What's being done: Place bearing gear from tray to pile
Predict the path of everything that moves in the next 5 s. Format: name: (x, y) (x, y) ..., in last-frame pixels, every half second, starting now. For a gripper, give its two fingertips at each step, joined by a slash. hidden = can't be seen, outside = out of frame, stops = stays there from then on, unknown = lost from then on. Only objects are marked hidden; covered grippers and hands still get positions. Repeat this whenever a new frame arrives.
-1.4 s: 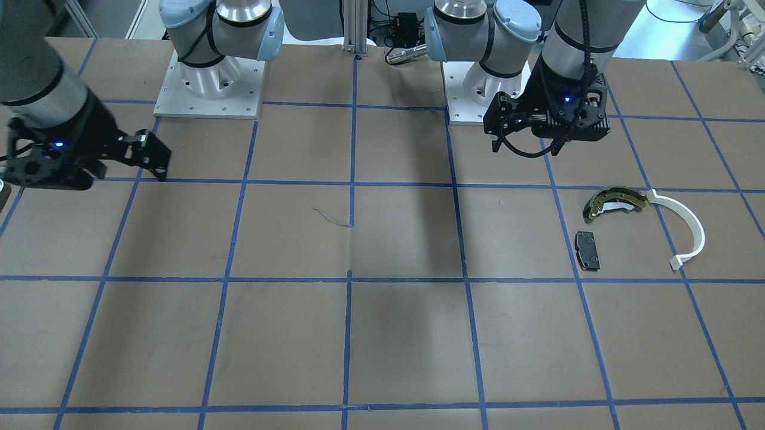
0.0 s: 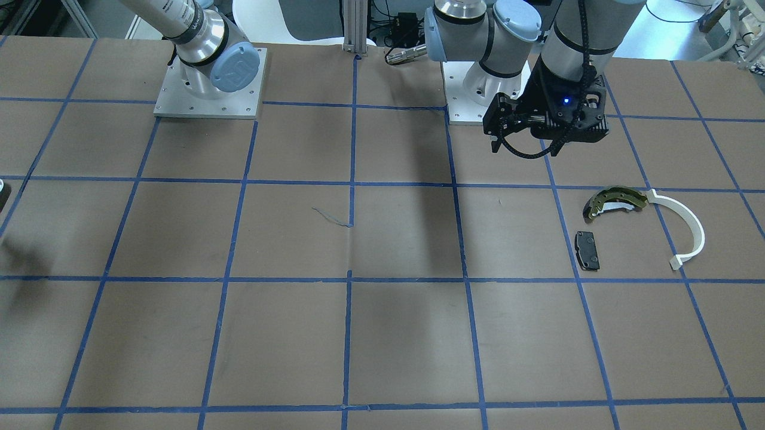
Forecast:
robot's left gripper: (548, 154)/(495, 151) (548, 154)/(495, 151) (548, 154)/(496, 151) (548, 154)/(496, 151) (549, 155)/(496, 151) (549, 155)/(496, 152) (549, 155)/(496, 152) (549, 161)/(496, 157) (549, 169)/(496, 165) (545, 180)/(493, 176) (521, 200)/(474, 195)
robot's right gripper: outside outside outside outside outside outside (21, 225)/(13, 224) (200, 228)/(193, 226) (345, 229)/(339, 226) (380, 233)/(374, 231) (382, 252)/(346, 245)

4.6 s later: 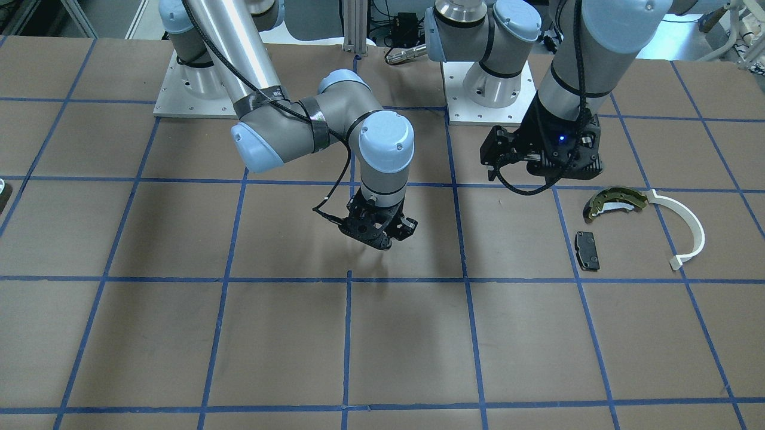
robot's left gripper: (542, 182)/(491, 178) (518, 202)/(471, 197) (494, 216)/(448, 209) (446, 243)/(403, 234) (416, 253)/(376, 241) (410, 253)/(374, 242) (408, 253)/(377, 244) (405, 253)/(383, 247) (404, 254)/(384, 248) (399, 253)/(388, 250) (427, 255)/(416, 253)
robot's right gripper: (384, 237)/(372, 232) (378, 254)/(335, 250) (278, 264)/(228, 268) (120, 257)/(66, 262) outside outside outside outside outside outside outside

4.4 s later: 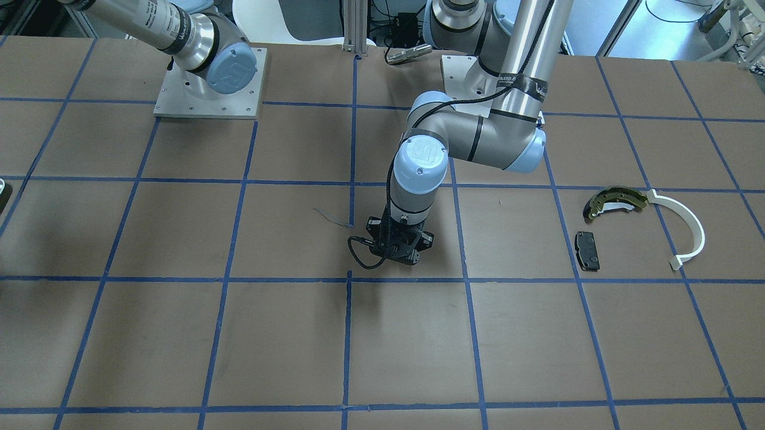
robot's left gripper: (400, 254)/(387, 250) (419, 255)/(409, 252) (514, 262)/(502, 260) (613, 261)/(601, 259) (649, 258)/(638, 257) (636, 256)/(626, 255) (624, 250)/(615, 249) (619, 247)/(609, 246) (643, 254)/(608, 249) (624, 279)/(578, 274) (508, 281)/(462, 276)
robot's right gripper: outside outside outside (76, 228)/(63, 226) (244, 222)/(233, 219) (353, 225)/(343, 223) (383, 234)/(371, 233) (383, 237)/(342, 237) (287, 227)/(236, 230) (232, 200)/(175, 202) (213, 178)/(150, 179)

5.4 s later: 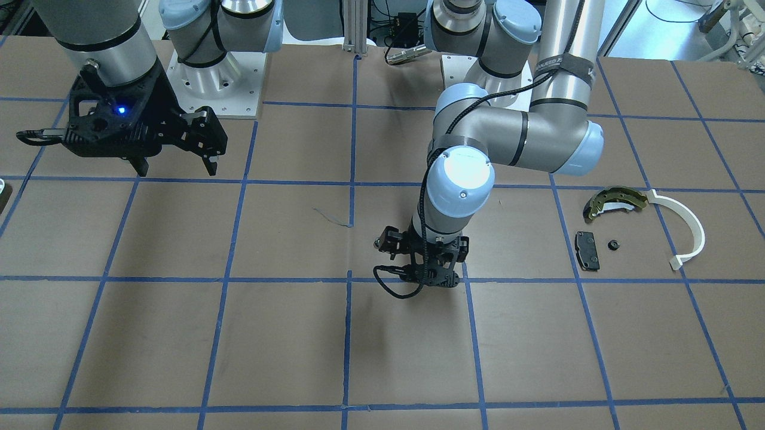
robot's left gripper: (440, 263)/(395, 256) (415, 253)/(374, 246) (404, 248)/(365, 241) (396, 247)/(369, 243) (393, 248)/(371, 244) (390, 251)/(380, 249) (457, 271)/(446, 271) (590, 269)/(579, 267) (648, 257)/(638, 255) (640, 259)/(631, 257) (635, 259)/(626, 257)

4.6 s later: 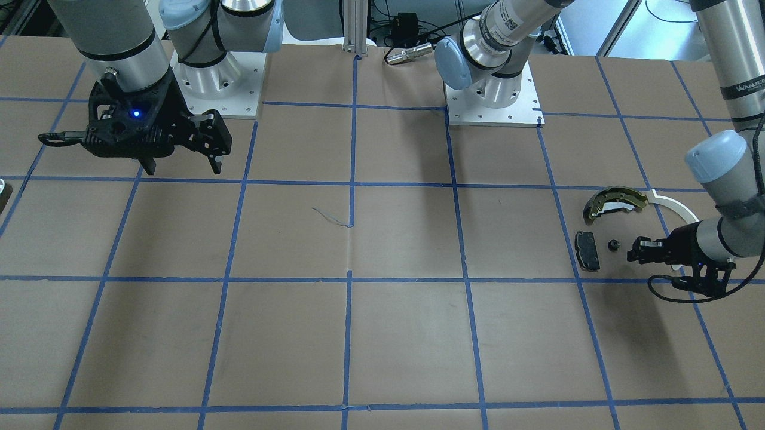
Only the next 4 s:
robot's left gripper: (638, 260)/(629, 257) (635, 257)/(626, 255) (627, 249)/(618, 247) (629, 246)/(620, 244) (638, 246)/(615, 240) (655, 249)/(624, 243) (652, 248)/(611, 245) (591, 214)/(538, 207) (539, 181)/(485, 173)

